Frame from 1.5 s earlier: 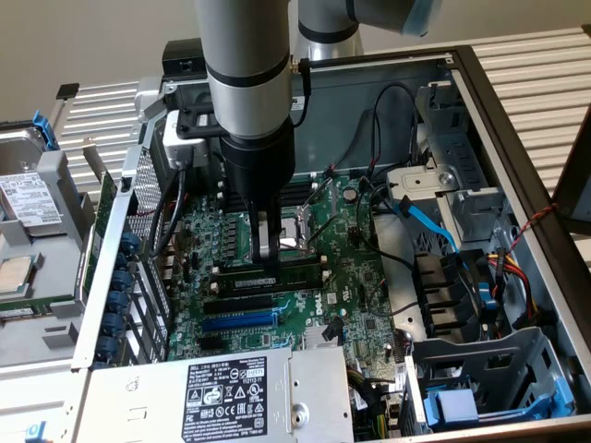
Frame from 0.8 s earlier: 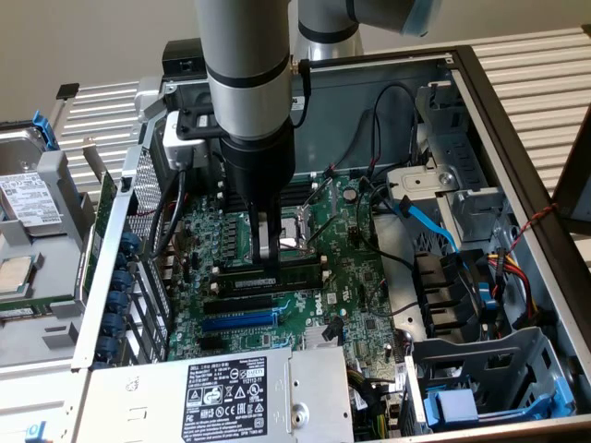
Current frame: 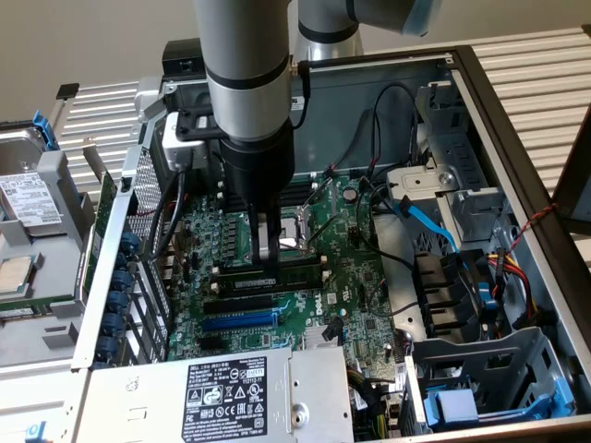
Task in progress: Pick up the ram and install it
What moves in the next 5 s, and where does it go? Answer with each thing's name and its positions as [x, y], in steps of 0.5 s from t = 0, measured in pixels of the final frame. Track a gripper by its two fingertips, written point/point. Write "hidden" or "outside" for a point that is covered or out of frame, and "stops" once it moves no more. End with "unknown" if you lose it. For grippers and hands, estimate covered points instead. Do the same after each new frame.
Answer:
black two-finger gripper: [272, 270]/[271, 266] [271, 270]/[270, 266] [271, 270]/[270, 266] [270, 271]/[270, 266] [270, 271]/[270, 267] [270, 272]/[270, 267] [270, 272]/[270, 268] [269, 268]/[269, 263] [268, 262]/[268, 257] stops

